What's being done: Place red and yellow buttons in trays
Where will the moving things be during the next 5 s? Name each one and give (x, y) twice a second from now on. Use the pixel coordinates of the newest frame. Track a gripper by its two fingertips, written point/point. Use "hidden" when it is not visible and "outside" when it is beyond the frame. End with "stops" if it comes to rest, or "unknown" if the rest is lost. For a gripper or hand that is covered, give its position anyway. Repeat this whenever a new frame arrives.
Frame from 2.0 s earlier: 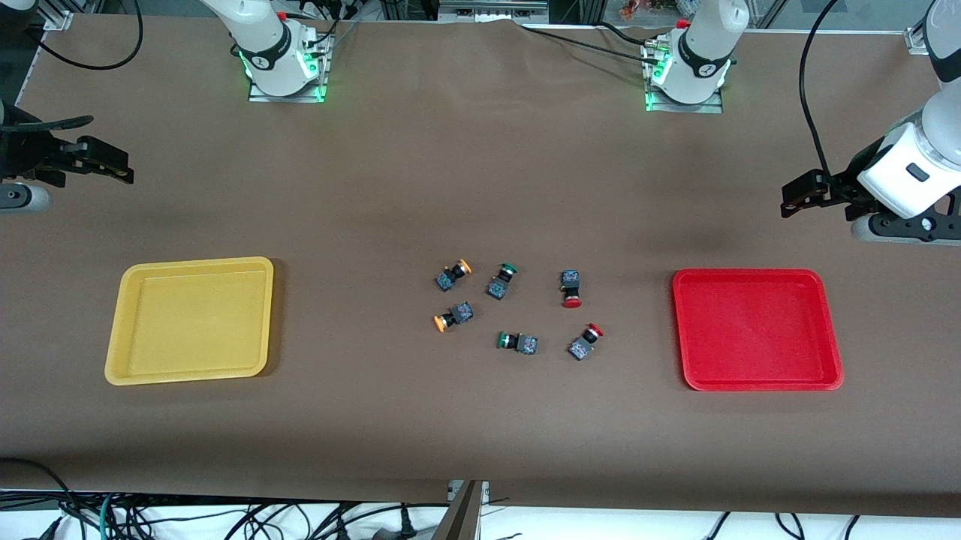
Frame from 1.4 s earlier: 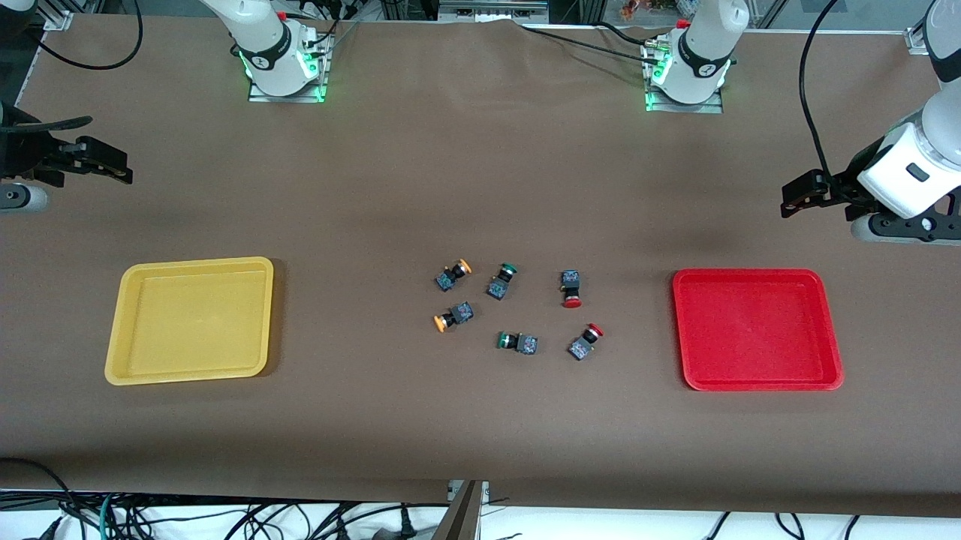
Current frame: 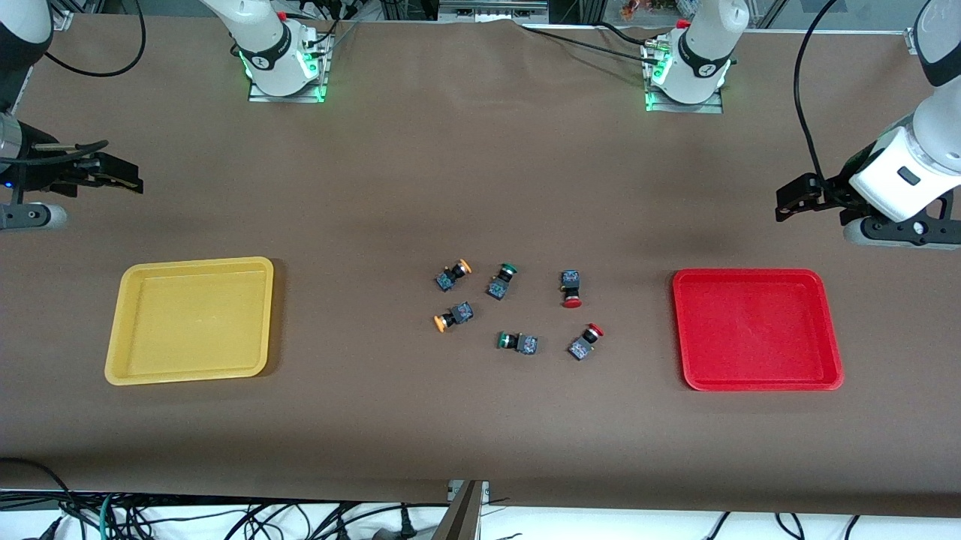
yellow push button: (453, 274) (453, 274) (453, 274) (453, 274) (453, 274) (453, 274) (453, 274) (453, 274) (452, 275) (406, 290) (275, 297)
red push button: (571, 288) (571, 288) (571, 288) (571, 288) (571, 288) (571, 288) hidden hidden hidden hidden (649, 303)
robot's left gripper: (779, 215)/(838, 219) (721, 214)/(779, 214) (626, 222)/(681, 222) (591, 243)/(642, 244) (570, 274)/(616, 273) (560, 283)/(602, 281) (551, 282)/(589, 279) (553, 286)/(588, 283) (561, 288)/(578, 286) (567, 291)/(585, 289) (634, 298)/(654, 295)
robot's right gripper: (77, 190)/(138, 187) (85, 196)/(144, 193) (116, 214)/(172, 214) (226, 248)/(274, 262) (347, 272)/(382, 298) (408, 273)/(437, 299) (426, 270)/(454, 295) (432, 271)/(455, 292) (437, 278)/(449, 289) (390, 298)/(404, 308) (256, 310)/(273, 315)

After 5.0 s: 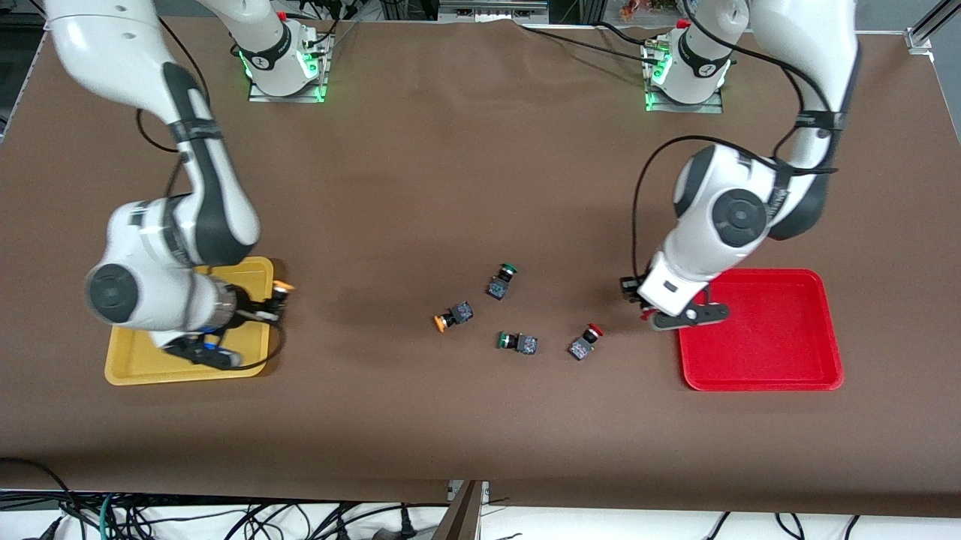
yellow push button: (276, 297) (211, 305) (170, 312) (163, 314) (158, 316) hidden (158, 316) stops
yellow push button: (453, 316) (453, 316) (453, 316) (453, 316) (453, 316) (453, 316) (453, 316) (453, 316) (453, 316) (451, 318) (399, 328)
red push button: (647, 303) (753, 311) (811, 319) (800, 328) (791, 334) stops
robot's left gripper: (633, 298)/(653, 295) (765, 316)/(784, 314) (787, 325)/(805, 324) (781, 332)/(799, 332) (783, 336)/(824, 339) (764, 337)/(809, 339) (686, 338)/(732, 345) (622, 334)/(664, 347) (574, 333)/(614, 345) (572, 337)/(602, 345) (578, 342)/(596, 347)
robot's right gripper: (258, 310)/(275, 315) (179, 313)/(197, 315) (153, 324)/(170, 323) (145, 325)/(163, 323) (151, 331)/(191, 327) (240, 326)/(281, 334) (336, 309)/(371, 329) (413, 299)/(438, 327) (438, 295)/(461, 323) (446, 305)/(462, 324) (407, 325)/(420, 337)

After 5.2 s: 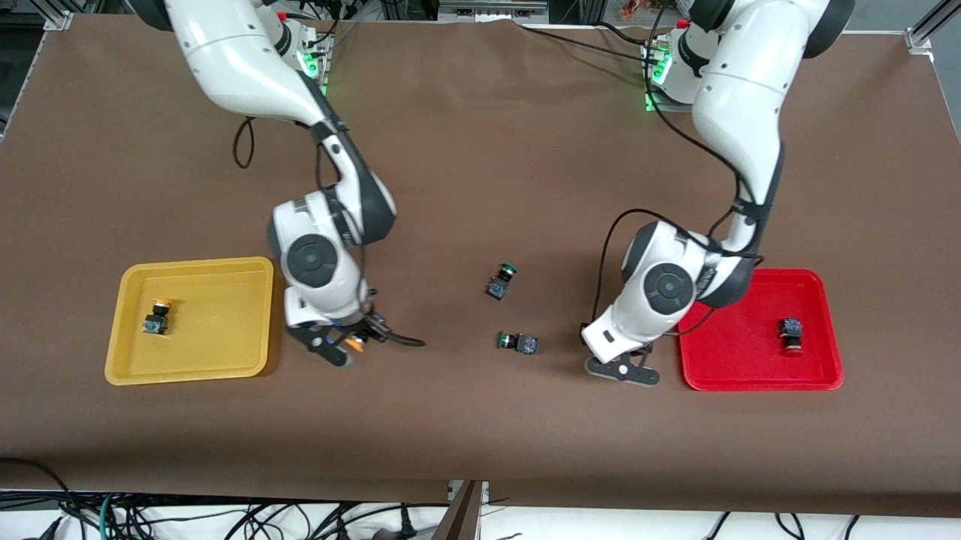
yellow push button: (363, 334) (286, 326) (209, 318) (217, 314) stops
red push button: hidden hidden (758, 341) (745, 333) (738, 334) stops
robot's left gripper: (592, 347)/(610, 351) (673, 344)/(694, 343) (745, 339)/(763, 332) (735, 332)/(751, 326) (728, 337)/(750, 329) (752, 333)/(791, 319) (790, 279)/(840, 271) (801, 226)/(858, 226) (795, 195)/(854, 198) (805, 199)/(864, 201) (797, 189)/(855, 194)
robot's right gripper: (361, 325)/(378, 336) (261, 324)/(281, 330) (197, 317)/(216, 321) (207, 312)/(226, 315) (173, 312)/(215, 318) (114, 294)/(166, 293) (84, 250)/(142, 247) (73, 208)/(137, 201) (59, 157)/(125, 150) (71, 164)/(135, 157) (72, 167)/(136, 161)

